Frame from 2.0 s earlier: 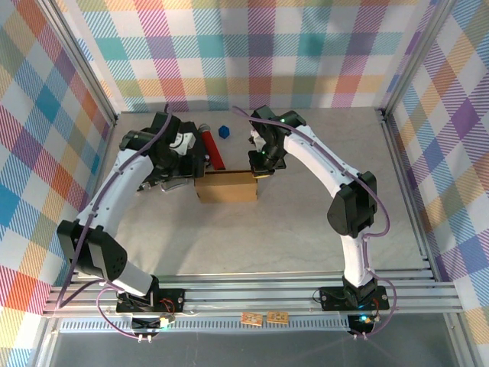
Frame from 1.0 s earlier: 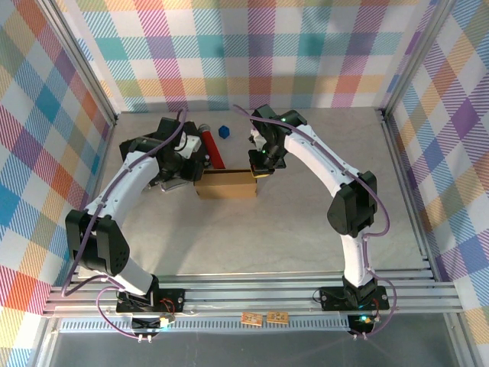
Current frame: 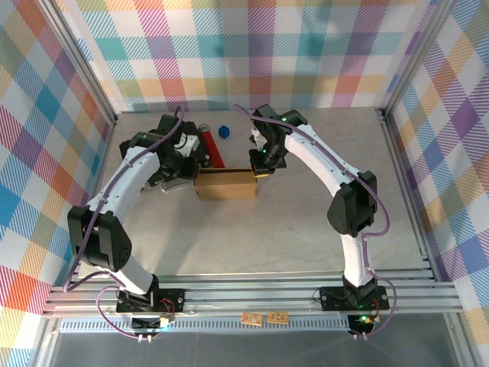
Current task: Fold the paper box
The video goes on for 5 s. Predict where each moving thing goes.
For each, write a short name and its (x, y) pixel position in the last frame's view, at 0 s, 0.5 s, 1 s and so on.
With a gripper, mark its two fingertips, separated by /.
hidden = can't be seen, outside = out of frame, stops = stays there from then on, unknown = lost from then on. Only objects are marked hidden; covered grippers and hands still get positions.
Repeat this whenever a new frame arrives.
robot's left gripper: (190, 174)/(194, 174) (189, 175)/(194, 175) (191, 177)/(192, 177) (193, 179)/(193, 179) (194, 181)/(194, 181) stops
robot's right gripper: (257, 176)/(257, 176) (256, 175)/(257, 175) (256, 175)/(256, 175) (256, 175)/(256, 175) (256, 175)/(256, 175) (256, 176)/(256, 176) (256, 177)/(257, 177) (251, 175)/(260, 175) (255, 170)/(265, 183) (246, 162)/(252, 182) (244, 170)/(251, 188)

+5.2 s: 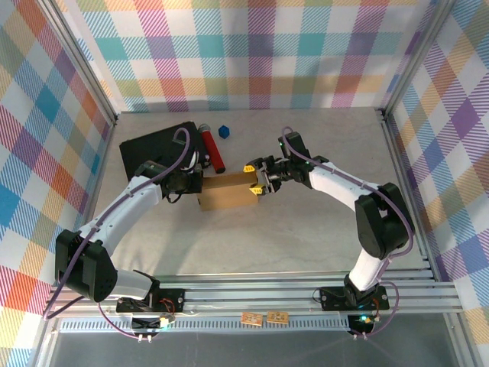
brown cardboard box: (228, 191) (228, 192) (228, 192) (227, 192) (227, 191) (228, 191) (229, 191) (234, 196) (245, 216) stops
robot's left gripper: (195, 185)/(195, 185) (189, 190)/(203, 189) (192, 197)/(201, 182) (199, 198)/(200, 183) (198, 191)/(198, 188) (198, 191)/(198, 190) (198, 191)/(198, 191) (197, 206)/(200, 196) (179, 241)/(194, 222) (127, 204)/(152, 185) (135, 209)/(161, 199)
robot's right gripper: (244, 173)/(250, 188) (245, 176)/(249, 186) (245, 176)/(249, 185) (245, 177)/(248, 185) (245, 178)/(248, 186) (249, 178)/(254, 188) (255, 181)/(257, 186) (265, 187)/(271, 195) (288, 213)/(308, 224) (318, 182)/(348, 183) (319, 197)/(346, 196)

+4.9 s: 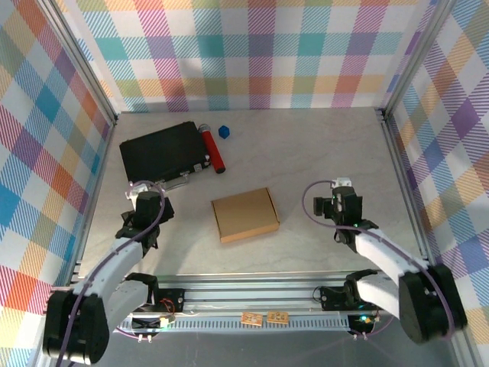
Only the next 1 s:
robot's left gripper: (133, 213)/(160, 203) (146, 186)/(172, 180) (150, 185)/(176, 180)
robot's right gripper: (321, 199)/(349, 199) (325, 178)/(349, 178) (322, 176)/(347, 176)

